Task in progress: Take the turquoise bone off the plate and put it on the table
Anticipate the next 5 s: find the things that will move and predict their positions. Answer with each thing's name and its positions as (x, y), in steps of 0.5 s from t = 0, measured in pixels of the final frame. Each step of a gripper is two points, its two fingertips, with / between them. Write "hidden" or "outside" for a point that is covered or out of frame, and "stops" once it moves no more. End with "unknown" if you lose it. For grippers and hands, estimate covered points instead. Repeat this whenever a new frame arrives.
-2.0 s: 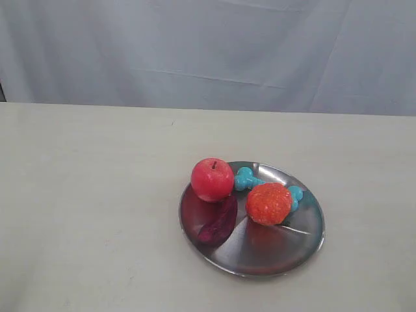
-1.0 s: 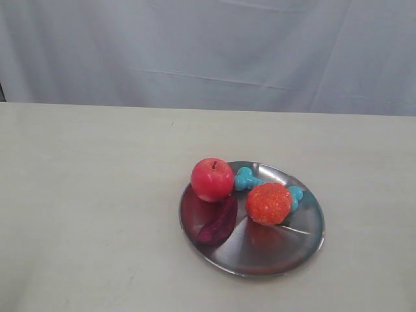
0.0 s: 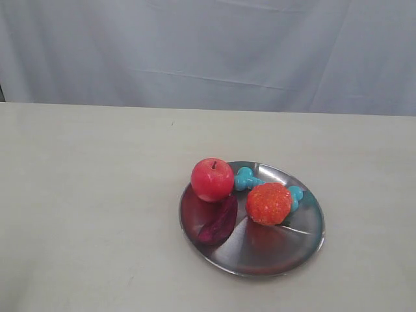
bumpy orange-red toy fruit: (268, 203) (268, 203) (268, 203) (268, 203) (268, 203) (268, 203) (268, 203) (271, 208) (272, 210) stops
robot's right gripper: outside (383, 107)/(383, 107) (307, 91)/(307, 91) (290, 141)/(290, 141) (284, 167)/(284, 167) (256, 179)/(267, 164) (252, 173)/(260, 161) (256, 184)/(264, 171) (255, 190)/(263, 177) (255, 192)/(263, 180) (255, 195)/(262, 183)

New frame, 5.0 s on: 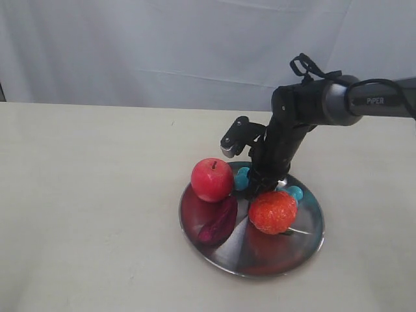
turquoise toy bone: (268, 188) (268, 188) (267, 166) (295, 143) (349, 159) (371, 199) (360, 214) (355, 222) (354, 224) stops
robot's right gripper: (255, 195)/(262, 183) (255, 194)/(262, 184) (255, 169)/(262, 158) (267, 139)/(278, 129) (362, 136)/(381, 133) (360, 193)/(379, 193) (349, 210)/(367, 210) (344, 215)/(362, 215) (343, 219)/(360, 219) (342, 218)/(360, 218) (331, 216)/(370, 217)

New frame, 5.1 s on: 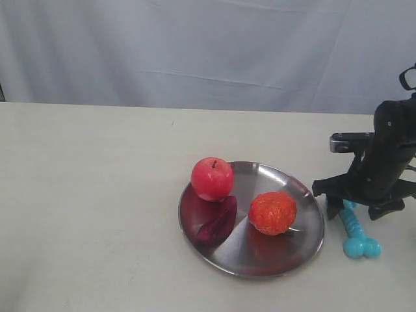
robot's right gripper: (331, 215)/(371, 216) (348, 174)/(394, 175) (407, 127)/outside outside outside outside outside outside outside outside outside

